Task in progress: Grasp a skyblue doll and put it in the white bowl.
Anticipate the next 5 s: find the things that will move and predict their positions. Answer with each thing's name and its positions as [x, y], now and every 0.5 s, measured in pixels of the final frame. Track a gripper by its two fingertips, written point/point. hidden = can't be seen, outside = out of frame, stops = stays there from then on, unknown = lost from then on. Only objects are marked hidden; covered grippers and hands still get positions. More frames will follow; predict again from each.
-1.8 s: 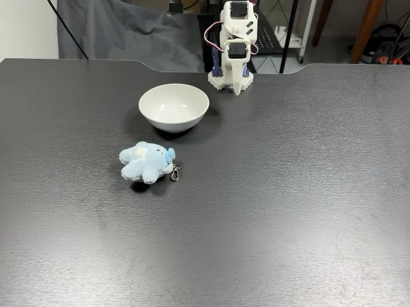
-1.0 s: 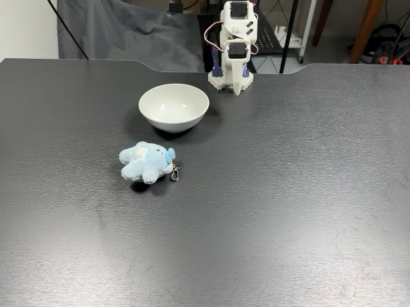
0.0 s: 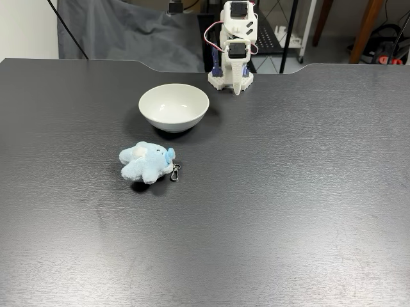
gripper: [237, 96]/[237, 96] [237, 96]/[237, 96] [237, 94]/[237, 94] outside outside outside [84, 42]/[84, 42] [107, 70]/[107, 70] [137, 83]/[137, 83] [157, 89]/[157, 89] [157, 107]/[157, 107]

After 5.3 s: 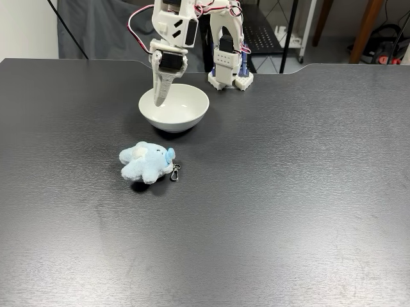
gripper: [157, 107]/[157, 107] [158, 108]/[165, 118] [159, 106]/[172, 125] [161, 130]/[173, 156] [149, 131]/[159, 155] [140, 141]/[148, 163] [137, 145]/[142, 170] [149, 154]/[159, 180] [153, 158]/[164, 185] [144, 153]/[151, 180] [135, 164]/[137, 174]

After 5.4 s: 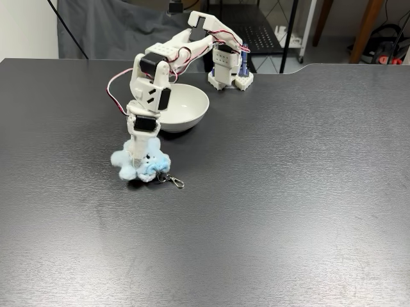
sky blue plush doll: [141, 161] [138, 98] [172, 49] [177, 69] [180, 79] [177, 98] [175, 108] [173, 108] stops
gripper: [132, 162]/[133, 169] [133, 94]/[131, 94] [162, 53]/[160, 54] [173, 76]/[171, 81] [176, 85]/[173, 91] [175, 87]/[166, 108] [167, 78]/[153, 97] [226, 5]/outside [235, 17]/[238, 7] [233, 67]/[233, 67] [233, 95]/[233, 95]

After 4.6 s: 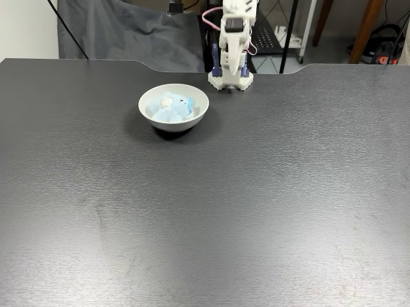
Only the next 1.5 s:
gripper: [233, 75]/[233, 75] [234, 96]/[234, 96] stops

